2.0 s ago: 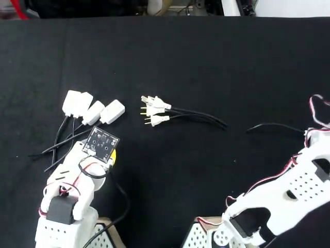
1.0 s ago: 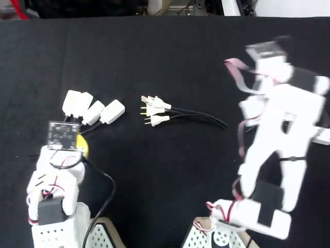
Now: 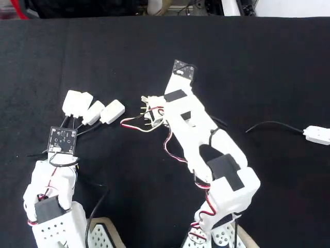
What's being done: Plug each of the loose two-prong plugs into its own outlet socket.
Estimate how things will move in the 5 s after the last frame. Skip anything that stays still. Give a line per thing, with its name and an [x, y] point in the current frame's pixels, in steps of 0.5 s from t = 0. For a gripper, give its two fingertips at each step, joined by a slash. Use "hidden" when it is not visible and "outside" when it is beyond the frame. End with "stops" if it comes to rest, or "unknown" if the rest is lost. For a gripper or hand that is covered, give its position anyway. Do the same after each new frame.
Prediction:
white two-prong plug: [158, 120] hidden hidden [158, 120] [158, 119] [156, 120] [160, 136] [162, 134] [144, 130] [137, 126] [146, 123]
white two-prong plug: [160, 103] hidden [160, 103] [160, 103] [160, 101] [163, 83] hidden [163, 84] stops
left gripper: [73, 158]/[67, 158] [73, 158]/[67, 158] [74, 159]/[68, 159] [74, 159]/[68, 159] [74, 159]/[68, 159] [74, 159]/[68, 159] [74, 159]/[68, 159] [74, 159]/[68, 159] [89, 160]/[83, 158] [104, 152]/[98, 150] [121, 136]/[116, 135]
right gripper: [156, 121]/[161, 109] [148, 126]/[155, 114] [153, 125]/[159, 113] [157, 126]/[162, 113] [156, 124]/[161, 112] [153, 123]/[158, 115] [157, 132]/[164, 131] [158, 130]/[166, 130] [139, 133]/[147, 130] [133, 132]/[142, 127] [143, 125]/[153, 121]

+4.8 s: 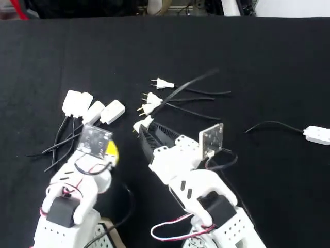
white two-prong plug: [143, 124] [150, 122] [153, 128] [149, 132] [146, 136] [144, 139] [151, 137] [158, 134] hidden hidden hidden
left gripper: [112, 140]/[106, 138] [135, 131]/[131, 130] [143, 139]/[140, 138] [143, 143]/[137, 138] [142, 147]/[135, 138] [139, 152]/[130, 139] [129, 159]/[119, 146] [119, 165]/[108, 153] [89, 166]/[79, 160] [80, 165]/[70, 162] [79, 165]/[70, 162]
right gripper: [141, 127]/[150, 122] [147, 123]/[157, 120] [150, 130]/[159, 126] [146, 135]/[156, 130] [143, 139]/[153, 135] [142, 143]/[151, 138] [148, 141]/[158, 136] [155, 138]/[164, 133] [163, 147]/[171, 143] [166, 157]/[174, 153] [165, 164]/[173, 160]

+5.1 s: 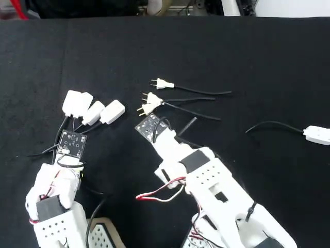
white two-prong plug: hidden hidden hidden hidden hidden hidden [150, 151] hidden hidden [189, 169] [189, 169]
left gripper: [79, 165]/[70, 162] [79, 165]/[70, 162] [79, 165]/[70, 162] [79, 165]/[70, 162] [79, 165]/[70, 162] [79, 165]/[70, 162] [79, 165]/[70, 162] [82, 166]/[72, 162] [97, 168]/[88, 161] [104, 168]/[95, 161] [103, 168]/[94, 161]
right gripper: [165, 165]/[173, 161] [163, 165]/[175, 159] [161, 161]/[174, 152] [157, 156]/[171, 147] [151, 152]/[165, 147] [145, 147]/[159, 147] [145, 147]/[156, 150] [149, 142]/[158, 143] [154, 142]/[164, 142] [181, 152]/[190, 148] [189, 164]/[199, 157]

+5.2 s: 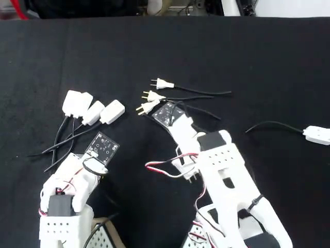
white two-prong plug: [189, 169] [189, 169] [189, 169] [190, 172] [191, 175] [191, 174] [187, 164] [175, 159] [161, 156] [147, 152] [143, 151]
left gripper: [103, 168]/[94, 161] [103, 168]/[94, 161] [103, 168]/[94, 161] [103, 168]/[94, 161] [103, 168]/[94, 161] [103, 168]/[94, 161] [103, 168]/[94, 161] [115, 170]/[106, 159] [131, 172]/[121, 157] [146, 175]/[135, 154] [145, 163]/[132, 148]
right gripper: [183, 169]/[194, 162] [183, 169]/[194, 163] [184, 171]/[195, 166] [185, 172]/[195, 168] [186, 173]/[195, 169] [185, 172]/[194, 169] [182, 163]/[190, 159] [170, 159]/[179, 154] [156, 157]/[165, 151] [142, 154]/[151, 147] [137, 153]/[146, 147]

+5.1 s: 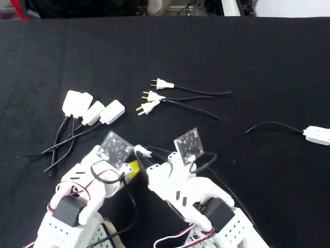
white two-prong plug: [143, 151] [143, 151] [171, 132] [189, 121] [187, 126] [187, 126] [187, 126] [187, 124] [187, 123] [187, 123] hidden
white outlet socket: [112, 112] [112, 112] [112, 112] [112, 112] [112, 112] [112, 113] [111, 117] [112, 121] [111, 124] [119, 132] [147, 155]
left gripper: [143, 160]/[131, 146] [142, 157]/[129, 145] [114, 141]/[97, 134] [98, 128]/[79, 122] [111, 121]/[97, 110] [117, 112]/[103, 104] [122, 111]/[107, 104] [126, 122]/[109, 112] [127, 128]/[108, 115] [125, 139]/[116, 125] [152, 162]/[145, 147]
right gripper: [137, 153]/[145, 147] [137, 153]/[146, 147] [166, 133]/[175, 128] [183, 123]/[193, 118] [184, 129]/[193, 124] [184, 129]/[193, 124] [184, 128]/[193, 124] [184, 127]/[193, 123] [184, 127]/[192, 122] [189, 127]/[197, 123] [214, 131]/[223, 128]

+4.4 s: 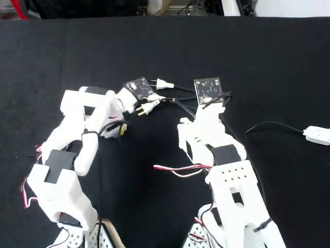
white two-prong plug: [187, 123] hidden hidden hidden hidden hidden [182, 147] [178, 149] [178, 150] [178, 150] hidden
white outlet socket: [113, 127] [142, 150] [164, 164] [167, 162] [167, 159] stops
left gripper: [120, 134]/[110, 120] [147, 158]/[139, 143] [170, 173]/[161, 156] [176, 172]/[163, 152] [166, 160]/[151, 143] [135, 155]/[117, 139] [110, 153]/[90, 140] [106, 154]/[86, 142] stops
right gripper: [184, 127]/[192, 122] [209, 130]/[218, 127] [227, 132]/[236, 129] [229, 131]/[238, 128] [226, 134]/[235, 132] [201, 143]/[210, 139] [179, 150]/[187, 145] [175, 153]/[183, 147] [175, 154]/[183, 148] [175, 153]/[183, 148] [178, 148]/[186, 142]

